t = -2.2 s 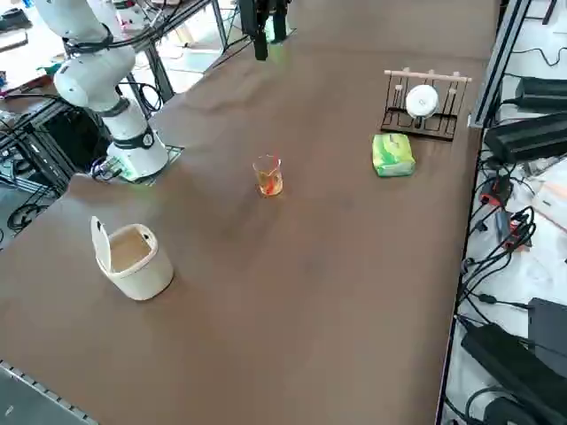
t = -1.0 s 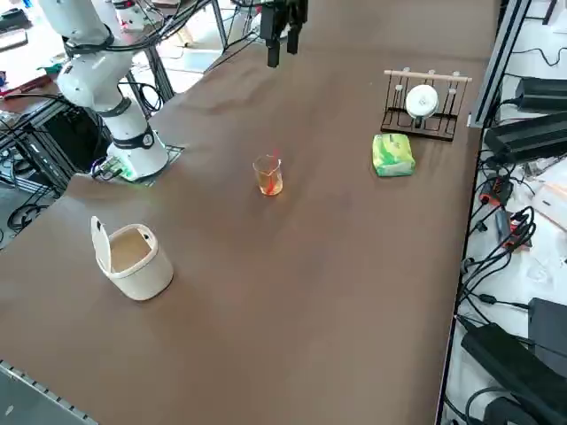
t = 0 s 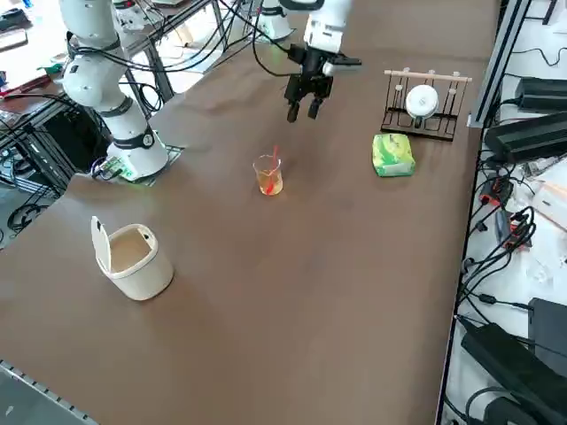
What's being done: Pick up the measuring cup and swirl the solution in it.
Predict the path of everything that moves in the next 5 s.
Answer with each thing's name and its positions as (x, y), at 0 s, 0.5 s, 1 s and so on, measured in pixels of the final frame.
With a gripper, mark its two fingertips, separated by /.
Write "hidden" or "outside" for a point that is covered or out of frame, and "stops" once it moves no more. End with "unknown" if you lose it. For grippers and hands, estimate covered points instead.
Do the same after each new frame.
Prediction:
gripper: (291, 120)/(312, 117) (281, 141)/(300, 139) (273, 144)/(290, 142) (266, 149)/(281, 147) (266, 152)/(279, 150) (267, 153)/(279, 151) (268, 154)/(278, 153) (269, 155)/(278, 154) (270, 156)/(276, 155) (274, 155)/(275, 155) (280, 152)/(281, 152)

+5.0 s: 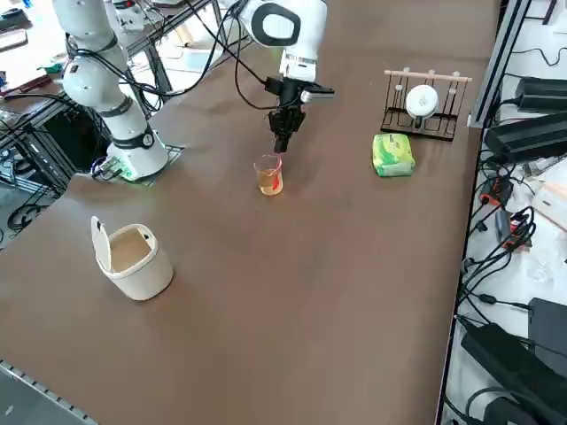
gripper: (280, 152)/(281, 152) (278, 149)/(278, 149) (274, 148)/(275, 148) (269, 152)/(269, 152) (269, 158)/(270, 158) (277, 152)/(277, 152) (271, 150)/(271, 150) (266, 155)/(267, 155) (269, 158)/(269, 158) (276, 154)/(276, 154) (274, 150)/(274, 150)

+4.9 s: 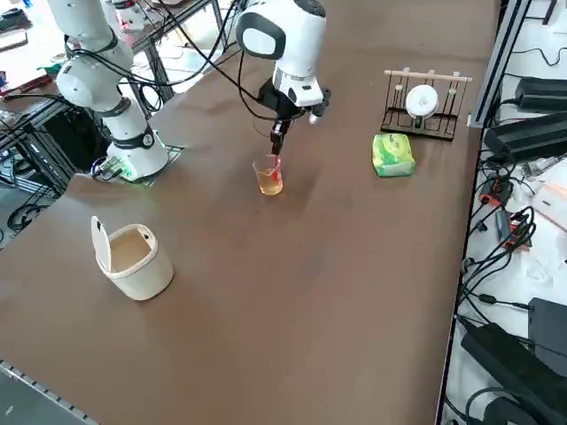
gripper: (276, 151)/(276, 150) (268, 150)/(268, 149) (265, 156)/(265, 156) (272, 161)/(272, 161) (278, 159)/(278, 159) (277, 154)/(277, 154) (269, 149)/(270, 149) (265, 153)/(266, 153) (268, 159)/(268, 159) (275, 160)/(275, 159) (280, 151)/(280, 151)

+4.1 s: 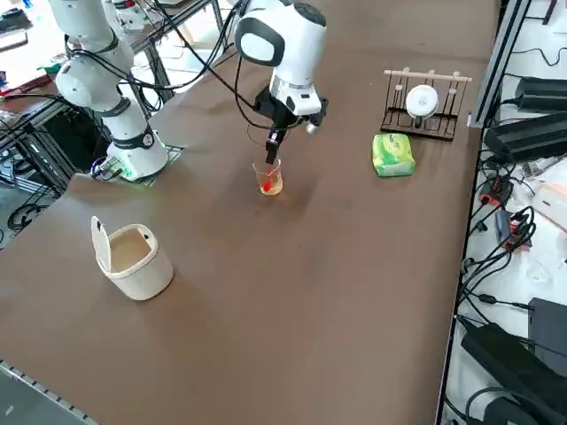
red plastic spoon: (268, 174) (269, 169) (270, 165) (270, 160) (271, 163) (271, 165) (272, 167) stops
gripper: (270, 160)/(270, 160) (276, 158)/(277, 157) (280, 150)/(280, 150) (273, 148)/(274, 147) (270, 152)/(270, 152) (273, 153)/(273, 152) (276, 150)/(276, 149) (278, 152)/(278, 152) (275, 153)/(281, 149) (279, 147)/(290, 141) (291, 128)/(302, 120)

